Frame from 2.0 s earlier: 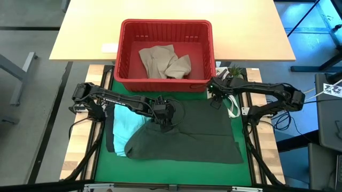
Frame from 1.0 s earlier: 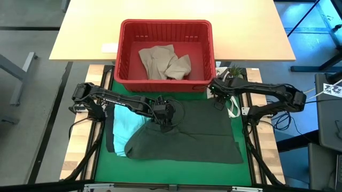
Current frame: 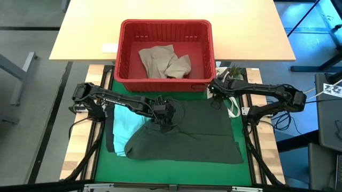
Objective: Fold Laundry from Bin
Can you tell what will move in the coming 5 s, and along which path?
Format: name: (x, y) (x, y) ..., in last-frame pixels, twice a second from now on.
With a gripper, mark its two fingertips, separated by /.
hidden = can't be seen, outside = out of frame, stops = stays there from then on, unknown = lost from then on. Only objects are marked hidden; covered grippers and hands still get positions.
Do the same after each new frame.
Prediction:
robot's left gripper: (170, 112)/(172, 118) (170, 113)/(172, 118) (170, 113)/(172, 118) (170, 113)/(172, 118) (170, 112)/(172, 118) (176, 111)/(176, 117) (179, 110)/(179, 116) (179, 101)/(179, 106) (180, 101)/(180, 105) (179, 99)/(179, 103) (177, 100)/(177, 104)
robot's right gripper: (217, 98)/(220, 94) (218, 101)/(220, 97) (218, 100)/(219, 99) (215, 101)/(215, 101) (214, 111)/(214, 110) (214, 124)/(214, 124) (214, 130)/(214, 130) stops

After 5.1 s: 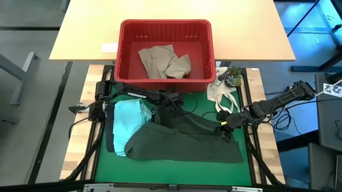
dark green pants: (182, 137) (182, 137) (182, 137) (182, 139) (182, 141) (182, 143) stops
robot's left gripper: (176, 100)/(176, 105) (176, 102)/(176, 105) (175, 103)/(175, 103) (172, 106)/(172, 106) (168, 119)/(168, 119) (162, 141)/(162, 141) (160, 154)/(160, 154) (161, 153)/(161, 156) (162, 150)/(162, 156) (165, 133)/(167, 137) (161, 120)/(164, 123)
robot's right gripper: (214, 132)/(214, 132) (214, 132)/(214, 132) (214, 132)/(214, 132) (215, 132)/(215, 132) (221, 140)/(221, 140) (225, 150)/(225, 150) (224, 156)/(224, 156) (224, 157)/(224, 156) (223, 159)/(224, 153) (219, 156)/(220, 149) (217, 153)/(218, 146)

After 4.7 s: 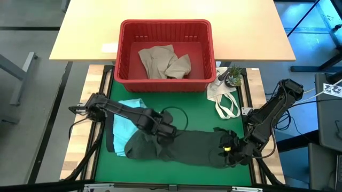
robot's left gripper: (161, 126)/(163, 130) (160, 119)/(164, 121) (157, 122)/(160, 125) (157, 123)/(161, 126) (158, 125)/(161, 127) (153, 130)/(153, 130) (144, 141)/(144, 141) (144, 143)/(144, 143) (146, 138)/(146, 138) (135, 139)/(135, 139) (134, 137)/(137, 140)
robot's right gripper: (218, 154)/(219, 147) (215, 152)/(217, 145) (214, 151)/(216, 144) (213, 150)/(215, 144) (213, 150)/(215, 143) (213, 150)/(215, 144) (213, 150)/(215, 144) (213, 150)/(215, 143) (216, 149)/(218, 143) (222, 149)/(224, 142) (221, 148)/(224, 142)

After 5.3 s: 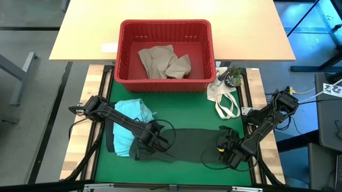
robot's left gripper: (142, 134)/(145, 138) (149, 124)/(152, 128) (151, 122)/(154, 125) (151, 125)/(154, 127) (148, 122)/(148, 122) (145, 127)/(146, 127) (150, 120)/(150, 120) (147, 123)/(147, 123) (145, 125)/(146, 126) (145, 123)/(148, 127) (158, 123)/(161, 128)

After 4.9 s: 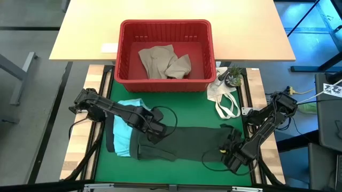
dark green pants: (183, 142) (184, 142) (184, 142) (185, 142) (185, 142) (185, 142) (184, 143) (180, 143) (170, 143) (163, 142) (160, 143)
robot's left gripper: (152, 123)/(155, 127) (178, 120)/(180, 125) (190, 120)/(190, 125) (191, 122)/(191, 126) (191, 122)/(191, 127) (191, 121)/(191, 126) (195, 121)/(195, 126) (189, 114)/(189, 119) (174, 115)/(175, 120) (170, 124)/(170, 128) (167, 133)/(168, 135)
robot's right gripper: (223, 146)/(226, 140) (225, 154)/(227, 147) (232, 159)/(234, 152) (238, 162)/(236, 155) (236, 160)/(234, 153) (234, 157)/(233, 153) (231, 156)/(231, 155) (212, 148)/(212, 147) (189, 145)/(189, 145) (169, 151)/(169, 151) (152, 149)/(152, 149)

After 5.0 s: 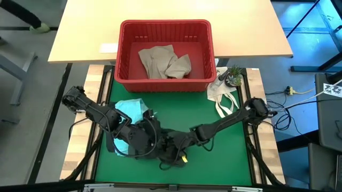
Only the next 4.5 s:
robot's left gripper: (167, 133)/(168, 135) (166, 137)/(166, 139) (165, 139)/(165, 141) (163, 144)/(163, 146) (163, 144)/(163, 146) (162, 142)/(163, 144) (164, 139)/(164, 141) (162, 154)/(163, 160) (163, 162)/(164, 169) (164, 159)/(166, 166)
robot's right gripper: (152, 149)/(152, 149) (146, 150)/(146, 150) (147, 153)/(145, 148) (146, 153)/(143, 144) (156, 148)/(153, 140) (155, 155)/(152, 146) (173, 150)/(169, 140) (174, 138)/(170, 129) (172, 136)/(168, 128) (170, 135)/(166, 127)

